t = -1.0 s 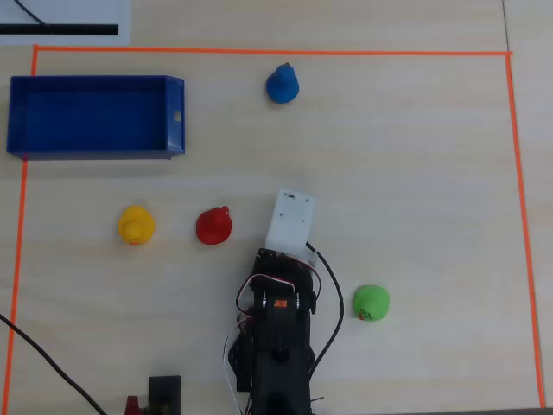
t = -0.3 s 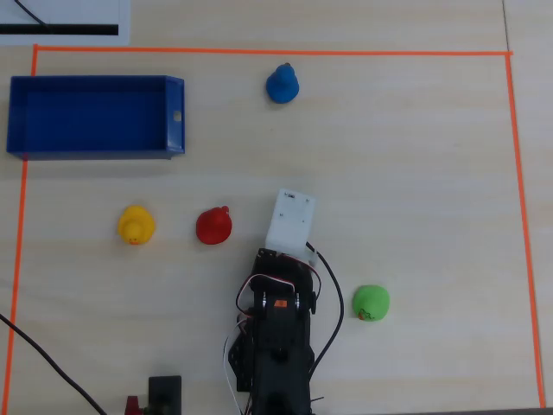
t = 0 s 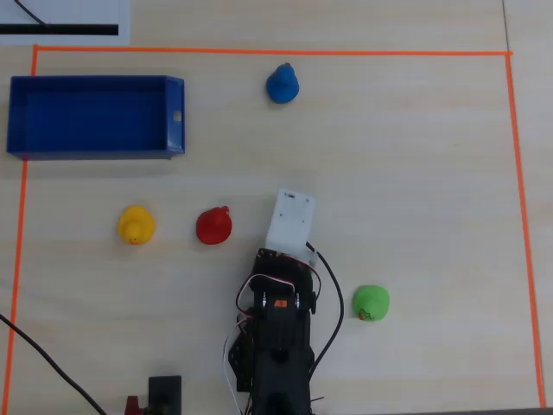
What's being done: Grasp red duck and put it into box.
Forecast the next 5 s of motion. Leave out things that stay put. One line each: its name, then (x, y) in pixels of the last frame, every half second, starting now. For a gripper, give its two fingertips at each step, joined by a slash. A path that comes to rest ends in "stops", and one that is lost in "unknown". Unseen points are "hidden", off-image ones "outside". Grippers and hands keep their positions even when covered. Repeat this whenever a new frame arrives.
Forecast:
red duck: (213, 226) (213, 226) (213, 226) (213, 226) (213, 226) (213, 226) (213, 226) (215, 227) (186, 206) (103, 147) (60, 121)
gripper: (279, 254)/(279, 254) (279, 254)/(279, 254) (279, 254)/(279, 254) (291, 243)/(268, 236) (248, 222)/(212, 208) (237, 228)/(200, 214) (237, 229)/(201, 215) (231, 226)/(211, 218) (222, 191)/(216, 186) (122, 133)/(114, 129) (65, 117)/(57, 113)

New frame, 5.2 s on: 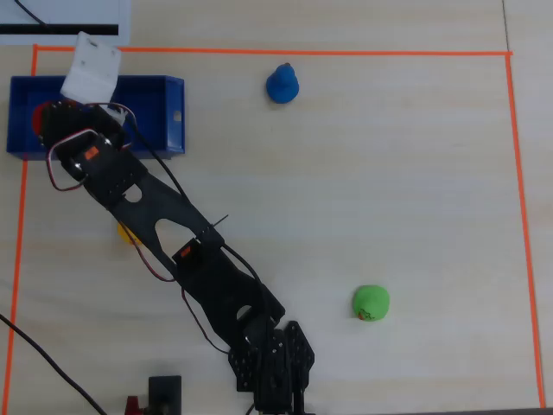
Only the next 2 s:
red duck: (54, 119) (80, 117) (106, 115) (130, 115) (141, 121)
gripper: (65, 107)/(57, 103) (113, 110)/(82, 102) (267, 153)/(267, 153) (269, 225)/(269, 225) (275, 254)/(273, 253)

